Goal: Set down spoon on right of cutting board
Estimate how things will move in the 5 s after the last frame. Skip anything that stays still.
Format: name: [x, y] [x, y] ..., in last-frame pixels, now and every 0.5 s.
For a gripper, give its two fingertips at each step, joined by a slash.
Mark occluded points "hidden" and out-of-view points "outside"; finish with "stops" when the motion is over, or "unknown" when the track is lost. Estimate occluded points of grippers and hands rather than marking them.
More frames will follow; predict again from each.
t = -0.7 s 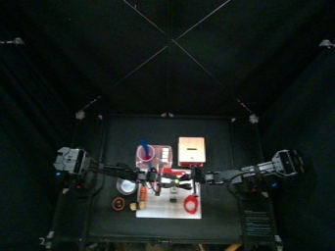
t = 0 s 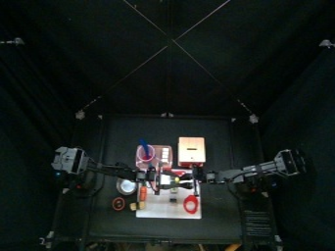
green-handled spoon: [177, 182] [183, 182] [188, 183] [195, 184] [201, 186] [205, 187] stops
robot's left gripper: [177, 175]/[175, 187] [172, 174]/[171, 186] [169, 173]/[168, 186] [169, 173]/[168, 186] [169, 173]/[168, 185] [169, 173]/[167, 185] [168, 173]/[167, 186] [168, 173]/[167, 185] [160, 173]/[159, 185] stops
robot's right gripper: [178, 186]/[177, 180] [182, 185]/[182, 179] [187, 186]/[187, 180] [193, 187]/[194, 182] [198, 187]/[201, 183] [201, 186]/[206, 185] [205, 183]/[210, 182] [202, 184]/[211, 182] [199, 181]/[207, 177] [195, 177]/[201, 171] [191, 178]/[194, 169]

